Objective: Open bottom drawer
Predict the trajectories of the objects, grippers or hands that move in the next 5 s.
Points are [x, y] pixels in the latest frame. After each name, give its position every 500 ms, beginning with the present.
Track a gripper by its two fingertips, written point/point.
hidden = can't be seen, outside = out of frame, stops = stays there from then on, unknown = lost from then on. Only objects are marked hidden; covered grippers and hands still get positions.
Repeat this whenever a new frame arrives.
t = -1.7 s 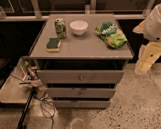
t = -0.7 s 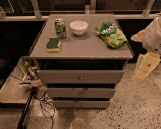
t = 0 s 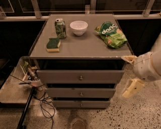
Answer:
robot gripper: [121, 58]/[124, 97] [117, 61]/[118, 99] [114, 64]/[112, 101] [110, 69]/[108, 104] [106, 76]/[103, 109] [106, 80]/[103, 110] [106, 83]/[102, 111] [105, 86]/[101, 112] [103, 87]/[99, 113] [102, 91]/[99, 116] [102, 94]/[99, 118]

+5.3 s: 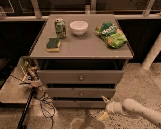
robot gripper: [101, 96]/[98, 120] [100, 99]/[96, 123] [98, 100]/[95, 124] [97, 101]/[95, 123] [98, 100]/[95, 122] [98, 99]/[95, 120] [98, 98]/[94, 118] [99, 98]/[94, 116] [99, 97]/[95, 114] [100, 97]/[95, 113] [99, 98]/[94, 111]

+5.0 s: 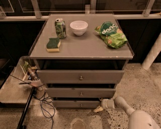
grey wooden drawer with knob: [81, 99] [81, 100] [81, 101] [81, 102] [81, 103] [81, 104] [81, 104] [81, 104] [81, 105] stops
robot gripper: [99, 98]/[94, 111] [96, 99]/[94, 108] [95, 101]/[94, 107] [95, 102]/[94, 109] [95, 104]/[94, 110] [95, 105]/[94, 111] [95, 105]/[94, 111] [95, 105]/[94, 111] [96, 106]/[95, 112] [96, 106]/[96, 113] [97, 107]/[96, 114]

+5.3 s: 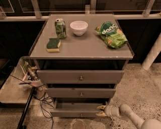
grey wooden drawer with knob: [81, 106] [81, 107] [81, 107] [81, 107] [81, 107] [81, 108] [80, 110] stops
robot gripper: [97, 108]/[96, 114] [97, 109]/[96, 115] [97, 109]/[96, 115] [98, 108]/[97, 115] [98, 108]/[97, 115] [98, 111]/[97, 117] [98, 113]/[97, 119] [98, 113]/[98, 119] stops

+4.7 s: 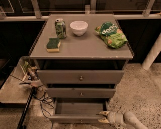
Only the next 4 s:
robot gripper: [99, 114]/[98, 120] [99, 114]/[98, 121] [99, 115]/[98, 121] [99, 116]/[98, 122] [100, 117]/[99, 123] [100, 117]/[99, 124] [100, 118]/[99, 125] [101, 116]/[99, 124] [101, 114]/[99, 124]

